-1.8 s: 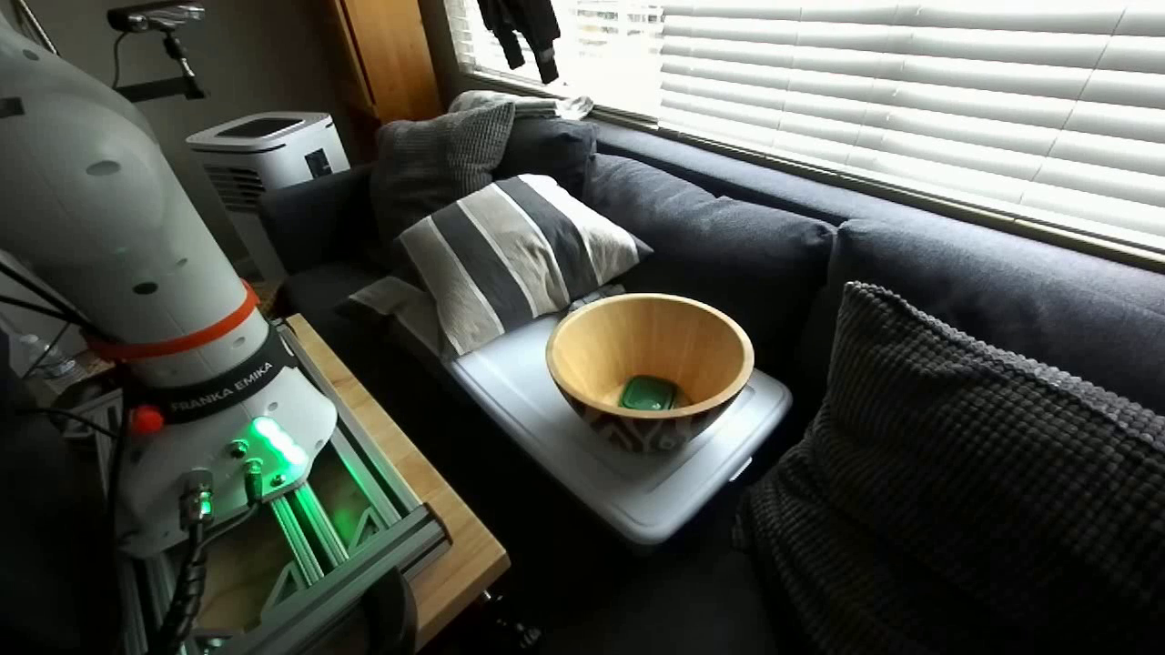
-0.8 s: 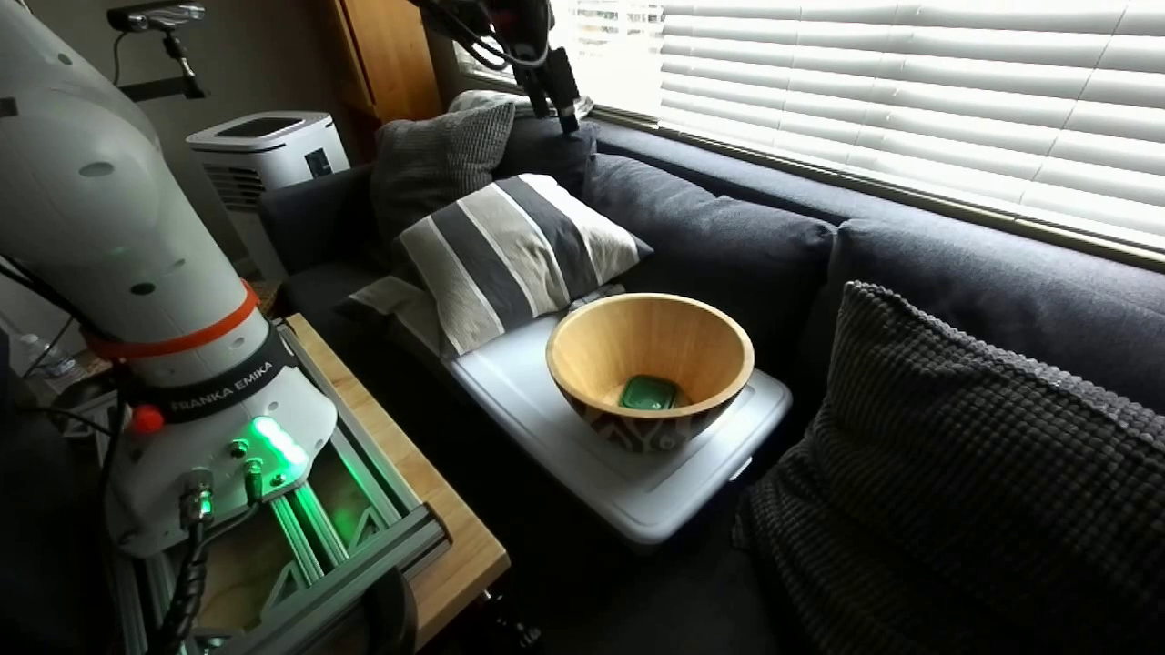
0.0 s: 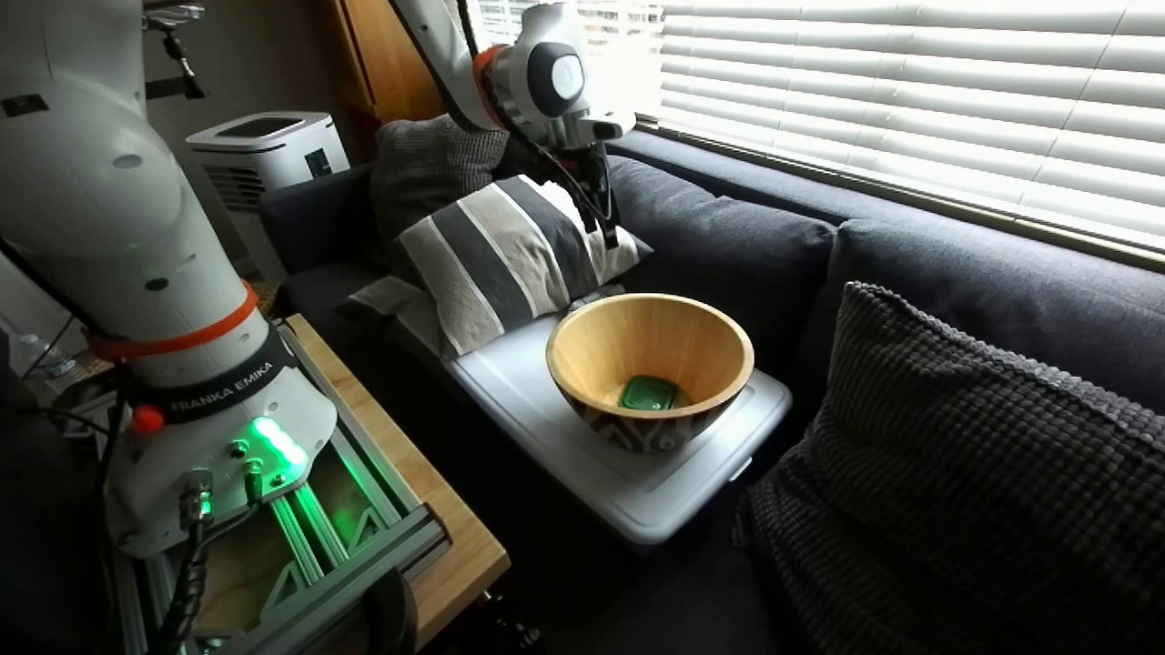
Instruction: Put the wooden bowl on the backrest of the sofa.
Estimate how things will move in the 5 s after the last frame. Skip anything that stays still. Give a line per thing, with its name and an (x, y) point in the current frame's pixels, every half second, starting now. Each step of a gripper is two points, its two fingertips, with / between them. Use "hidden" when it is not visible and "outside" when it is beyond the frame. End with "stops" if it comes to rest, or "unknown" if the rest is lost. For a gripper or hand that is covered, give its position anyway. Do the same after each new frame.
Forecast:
wooden bowl with zebra pattern: (650, 371) (650, 371) (650, 371) (650, 371) (649, 371) (649, 371) (663, 362) (700, 333) (699, 296) (696, 275) (692, 287)
small green square lid: (648, 395) (648, 395) (648, 395) (648, 395) (648, 395) (647, 394) (657, 388) (688, 360) hidden hidden hidden
gripper: (613, 245)/(592, 231) (622, 272)/(603, 259) (625, 281)/(608, 268) (623, 300)/(608, 288) (627, 327)/(615, 316) (632, 334)/(627, 330) (641, 312)/(637, 311) (648, 292)/(642, 293) (649, 264)/(641, 270) (629, 262)/(620, 268) (631, 264)/(622, 270)

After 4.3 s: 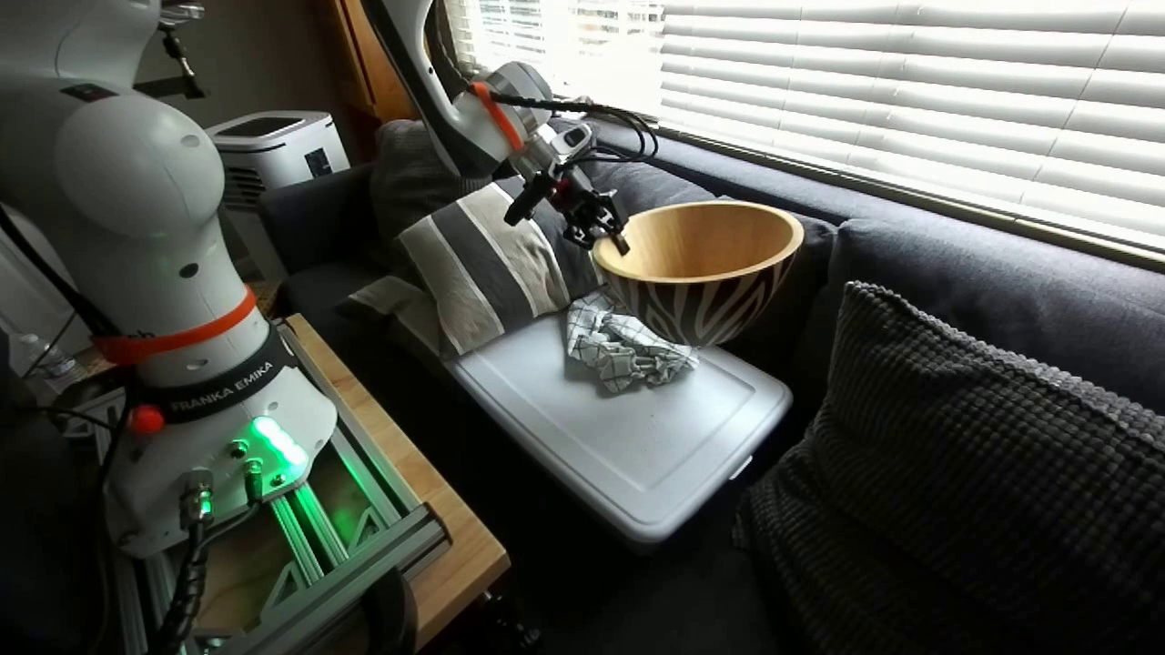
wooden bowl with zebra pattern: (697, 271) (693, 283) (692, 286) (708, 237) (722, 181) (735, 109) (747, 61) (756, 78) (761, 98) (761, 151) (772, 136)
gripper: (628, 251)/(619, 257) (631, 264)/(622, 270) (621, 267)/(611, 272) (623, 237)/(613, 244) (646, 160)/(634, 170) (669, 64)/(658, 77) (677, 68)/(667, 79) (693, 86)/(682, 96) (691, 93)/(681, 103) (693, 133)/(682, 140) (707, 115)/(696, 122)

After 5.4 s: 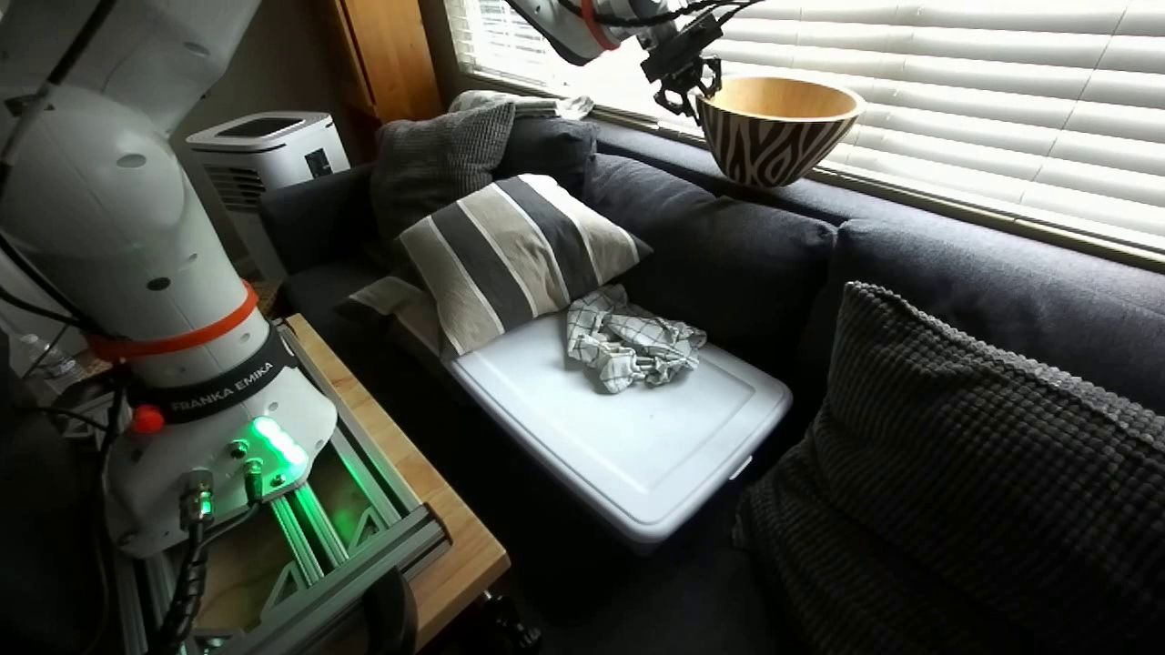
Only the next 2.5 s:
gripper: (713, 114)/(702, 122) (720, 122)/(709, 129) (719, 127)/(709, 134) (729, 79)/(700, 102) (710, 55)/(666, 75) (714, 110)/(664, 110)

